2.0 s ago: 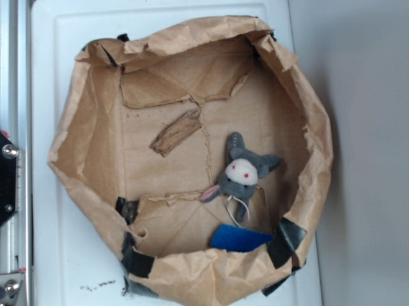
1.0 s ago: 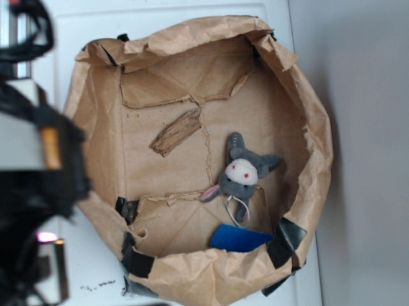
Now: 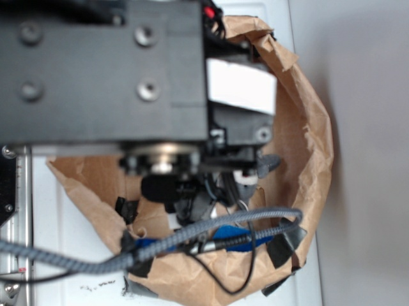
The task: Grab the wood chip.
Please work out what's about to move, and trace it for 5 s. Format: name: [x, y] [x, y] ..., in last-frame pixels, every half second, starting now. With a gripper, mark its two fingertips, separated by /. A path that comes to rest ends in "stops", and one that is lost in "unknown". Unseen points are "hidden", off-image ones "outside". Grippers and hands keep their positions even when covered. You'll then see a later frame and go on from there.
black robot gripper: [192, 214]/[189, 137] [203, 208]/[194, 132] [199, 182]/[182, 112] [195, 166]/[171, 104] [190, 156]/[166, 104] [186, 157]/[163, 107] [180, 147]/[168, 119] [182, 149]/[170, 122] [195, 149]/[176, 108] [208, 150]/[183, 94] [208, 159]/[185, 102]

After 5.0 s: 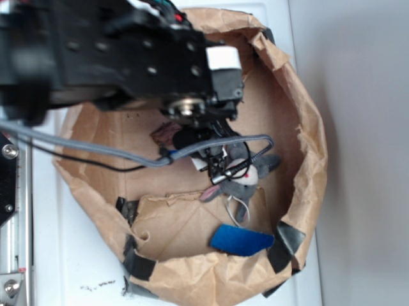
brown wood chip: [176, 128] hidden hidden hidden hidden hidden [176, 128] [176, 128] [176, 128] [177, 119] [177, 119]
black robot gripper: [208, 159]/[185, 102] [212, 166]/[187, 108] [210, 172]/[186, 116] [202, 157]/[190, 127] [198, 166]/[180, 118] [198, 168]/[183, 108] [197, 153]/[184, 95] [198, 155]/[184, 97] [197, 159]/[182, 102] [190, 128]/[184, 106] [189, 127]/[184, 107]

